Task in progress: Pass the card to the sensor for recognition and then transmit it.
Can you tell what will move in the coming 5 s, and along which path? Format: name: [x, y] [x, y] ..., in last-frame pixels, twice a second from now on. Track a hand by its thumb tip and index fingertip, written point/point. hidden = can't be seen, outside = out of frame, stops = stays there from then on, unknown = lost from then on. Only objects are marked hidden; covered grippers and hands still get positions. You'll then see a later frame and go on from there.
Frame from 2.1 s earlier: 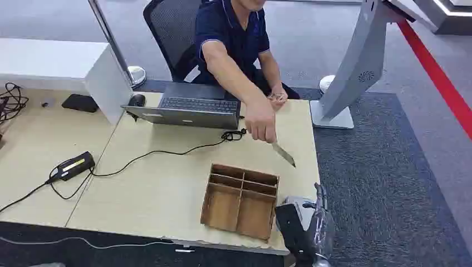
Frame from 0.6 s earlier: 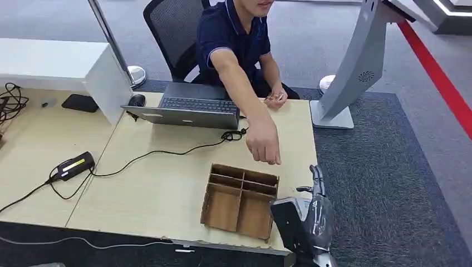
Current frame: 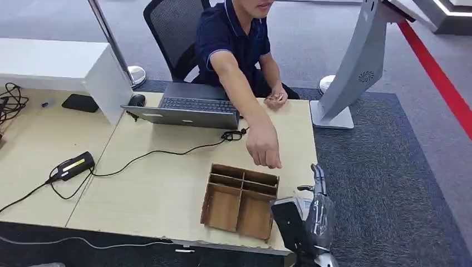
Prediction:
yellow picture card: [285, 176] [286, 176] [288, 175] [292, 190] [293, 197] [298, 212] [299, 222] [298, 227] [297, 224] [306, 212] [312, 199]
robot hand: [277, 201]/[297, 188] [279, 195]/[305, 181] [293, 187]/[302, 173] [300, 190]/[295, 187] [301, 193]/[293, 193] [298, 209]/[294, 204] [302, 223]/[299, 218] [301, 230]/[297, 226] [300, 226]/[296, 221] [311, 209]/[305, 205] [319, 200]/[312, 195]
human hand on the left: [280, 165]/[273, 167] [281, 164]/[274, 166] [283, 163]/[276, 165] [277, 146]/[270, 155] [266, 13]/[266, 21] [251, 7]/[249, 15] [254, 9]/[252, 21] [274, 72]/[266, 82] [271, 128]/[264, 132] [272, 164]/[263, 181] [281, 174]/[274, 193]

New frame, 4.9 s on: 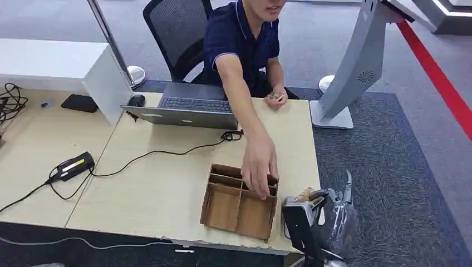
yellow picture card: [309, 202] [324, 189] [342, 190] [333, 190] [305, 186] [266, 179] hidden hidden hidden hidden hidden
robot hand: [316, 201]/[309, 197] [330, 195]/[324, 187] [353, 203]/[344, 191] [344, 200]/[334, 191] [315, 195]/[307, 185] [272, 189]/[269, 176] [266, 194]/[265, 180] [261, 199]/[260, 184] [254, 202]/[255, 184] [247, 200]/[247, 169] [234, 207]/[247, 162]
human hand on the left: [277, 178]/[268, 195] [294, 161]/[299, 184] [296, 169]/[311, 176] [298, 164]/[313, 164] [283, 166]/[292, 167] [256, 171]/[257, 178] [244, 137]/[245, 144] [233, 102]/[232, 110] [223, 75]/[222, 83] [221, 76]/[224, 83] [225, 79]/[229, 86]
human hand on the right: [269, 96]/[267, 101] [269, 96]/[267, 101] [268, 96]/[266, 101] [268, 96]/[266, 101] [268, 96]/[266, 101] [268, 96]/[266, 101] [252, 88]/[251, 95] [236, 80]/[236, 89] [223, 74]/[224, 84] [221, 77]/[223, 84] [227, 81]/[229, 86]

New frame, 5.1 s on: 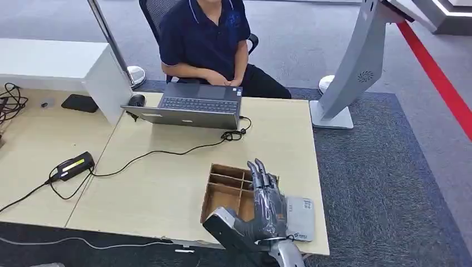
robot hand: [231, 209]/[249, 162] [243, 197]/[274, 156] [248, 200]/[278, 161] [241, 201]/[265, 161] [233, 205]/[251, 163] [228, 209]/[240, 167] [239, 218]/[252, 176] [243, 218]/[257, 177] [238, 210]/[252, 169] [232, 198]/[244, 156] [229, 196]/[238, 156]

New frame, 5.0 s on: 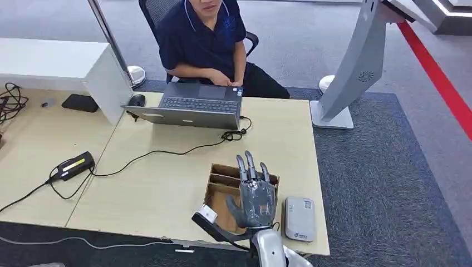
robot hand: [229, 196]/[238, 156] [231, 196]/[240, 156] [235, 194]/[244, 155] [239, 193]/[247, 154] [245, 191]/[253, 153] [254, 189]/[264, 150] [259, 187]/[269, 148] [258, 186]/[268, 147] [256, 186]/[268, 146] [254, 187]/[263, 147] [249, 188]/[258, 147]

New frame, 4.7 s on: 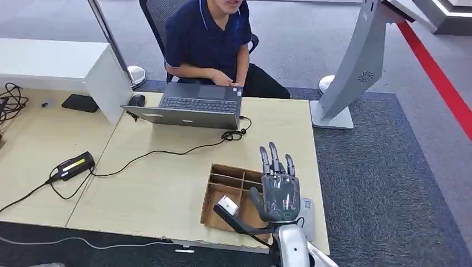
yellow picture card: hidden hidden hidden hidden hidden hidden [238, 77] [236, 76] [236, 76] [239, 74] [247, 62]
robot hand: [253, 188]/[262, 147] [247, 188]/[255, 146] [242, 187]/[250, 145] [239, 185]/[245, 143] [238, 184]/[243, 144] [244, 186]/[250, 146] [250, 187]/[257, 146] [251, 186]/[259, 146] [250, 185]/[258, 144] [247, 185]/[256, 144] [247, 188]/[256, 147]
human hand on the left: [230, 80]/[232, 86] [231, 80]/[232, 86] [231, 79]/[233, 85] [232, 79]/[234, 85] [232, 79]/[233, 84] [230, 80]/[231, 85] [232, 79]/[231, 85] [235, 76]/[234, 83] [236, 75]/[235, 82] [236, 76]/[235, 83] [212, 80]/[210, 86]
human hand on the right: [235, 83]/[235, 88] [235, 83]/[235, 88] [235, 83]/[235, 88] [236, 83]/[236, 88] [235, 82]/[235, 87] [236, 78]/[238, 86] [238, 74]/[240, 85] [234, 72]/[237, 84] [233, 72]/[236, 85] [236, 69]/[240, 82] [244, 60]/[247, 71]

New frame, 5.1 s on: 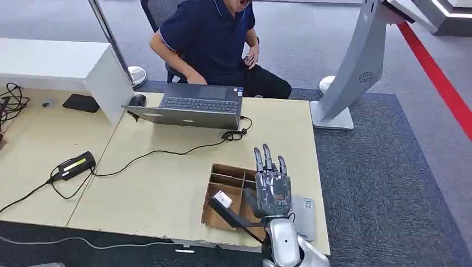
yellow picture card: [249, 60] [254, 57] [255, 60] [253, 54] [256, 56] [262, 72] [259, 75] [251, 76] [242, 81] [238, 87] hidden
robot hand: [247, 189]/[256, 148] [250, 189]/[258, 148] [251, 189]/[259, 148] [251, 188]/[259, 148] [251, 188]/[259, 147] [251, 184]/[259, 146] [252, 180]/[257, 153] [252, 180]/[255, 155] [251, 182]/[255, 151] [249, 186]/[257, 147] [249, 187]/[257, 148]
human hand on the left: [206, 80]/[204, 86] [202, 80]/[200, 86] [188, 78]/[184, 83] [187, 74]/[182, 79] [184, 72]/[180, 77] [191, 74]/[187, 79] [222, 79]/[216, 84] [237, 81]/[232, 87] stops
human hand on the right: [246, 58]/[249, 68] [250, 55]/[249, 62] [252, 57]/[249, 63] [249, 52]/[247, 58] [252, 53]/[249, 59] [259, 68]/[254, 74] [261, 71]/[251, 76] [256, 73]/[245, 78] [246, 80]/[240, 86] [243, 88]/[238, 92] [243, 88]/[238, 93]

